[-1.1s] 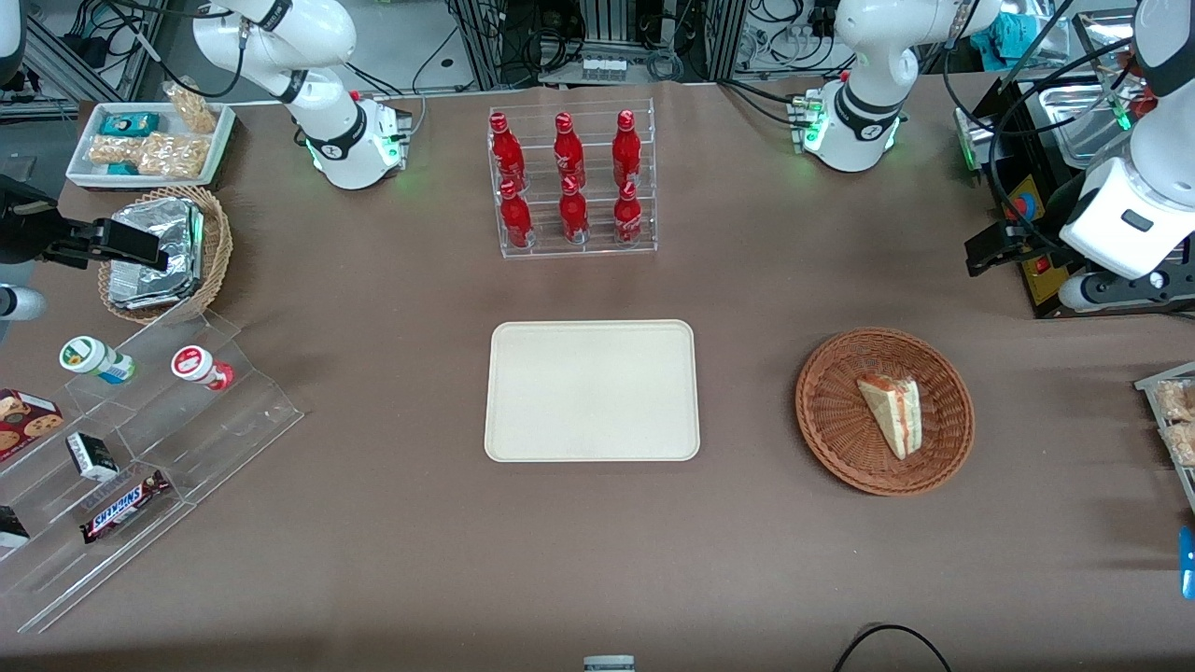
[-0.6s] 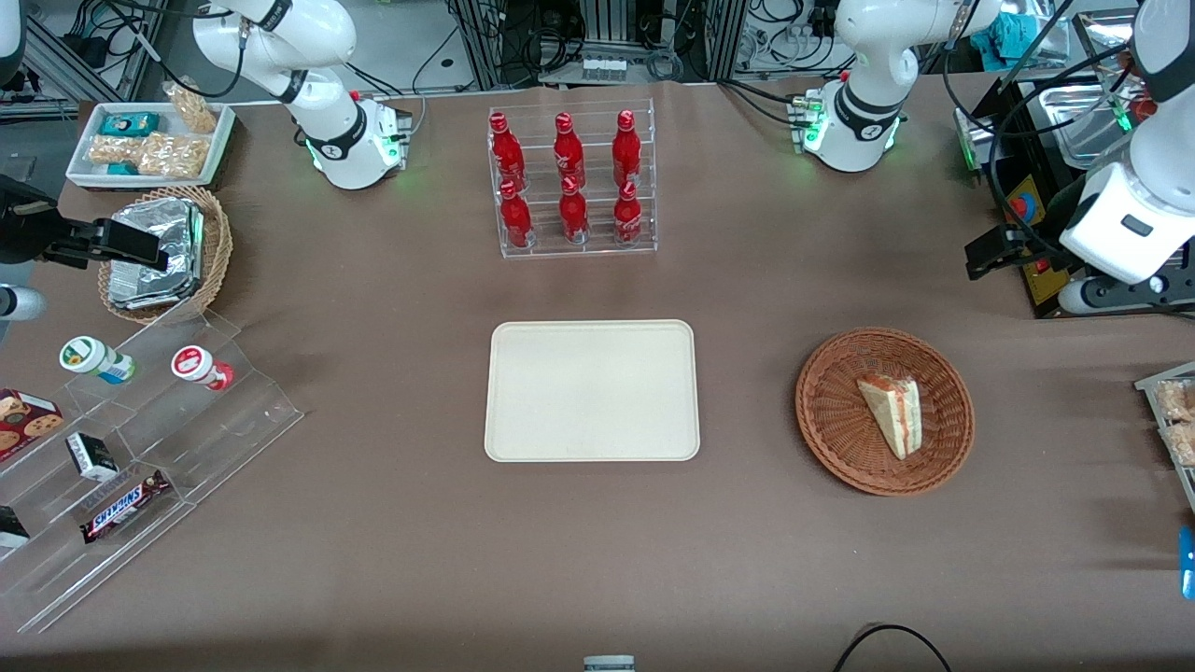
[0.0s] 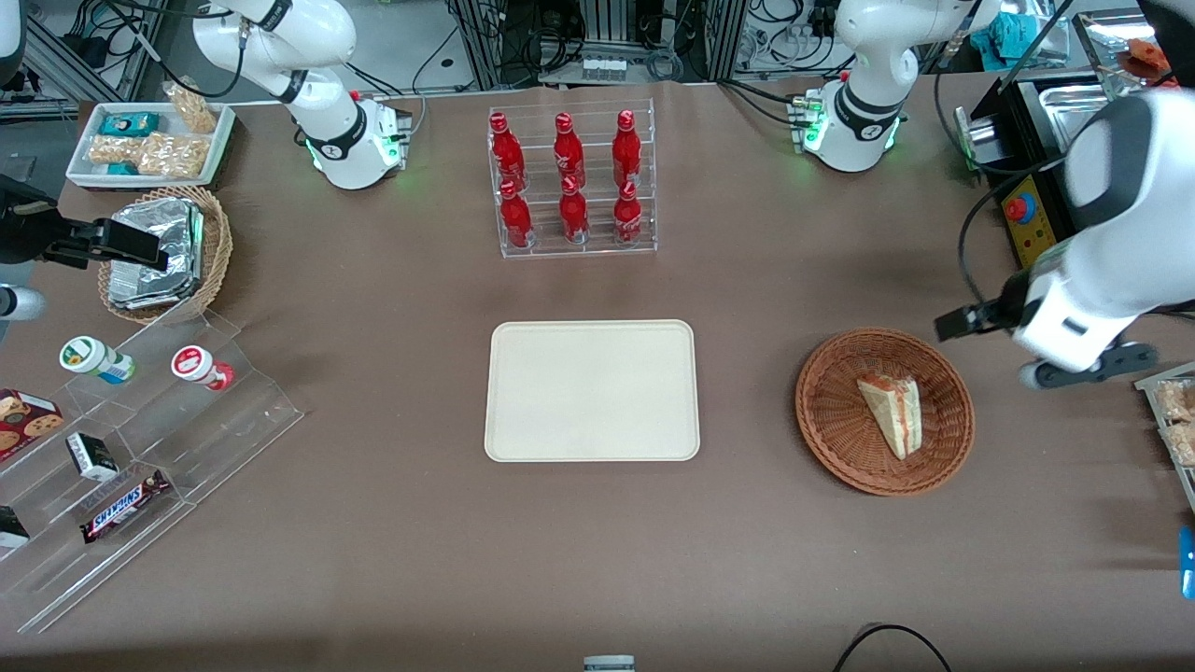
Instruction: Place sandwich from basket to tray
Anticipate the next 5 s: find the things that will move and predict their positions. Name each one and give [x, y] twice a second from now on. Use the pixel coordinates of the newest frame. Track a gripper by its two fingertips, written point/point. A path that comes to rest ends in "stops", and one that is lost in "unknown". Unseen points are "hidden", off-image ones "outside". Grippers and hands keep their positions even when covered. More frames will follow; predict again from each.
triangular sandwich: [893, 413] [893, 413] [893, 413] [893, 413] [892, 414] [873, 413] [778, 396] [669, 386] [610, 383] [601, 382] [600, 381]
gripper: [940, 336]/[1003, 321] [901, 371]/[951, 348] [886, 399]/[932, 375] [872, 416]/[914, 393] [870, 411]/[909, 389] [883, 404]/[895, 397] [793, 377]/[806, 375] [656, 354]/[669, 354] [607, 361]/[619, 360] [586, 363]/[614, 360] [588, 389]/[640, 380]

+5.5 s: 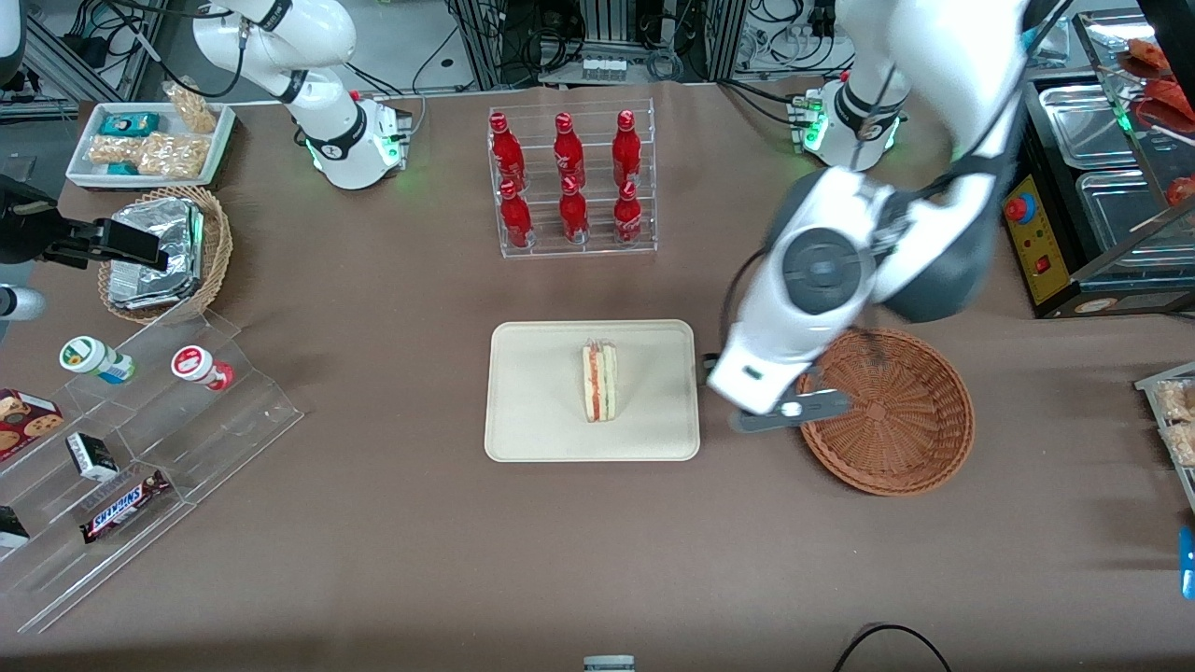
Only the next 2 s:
gripper: [720, 381]/[782, 369] [865, 344]/[933, 333] [968, 311]/[1038, 293] [976, 301]/[1048, 283] [1008, 265]/[1081, 243]

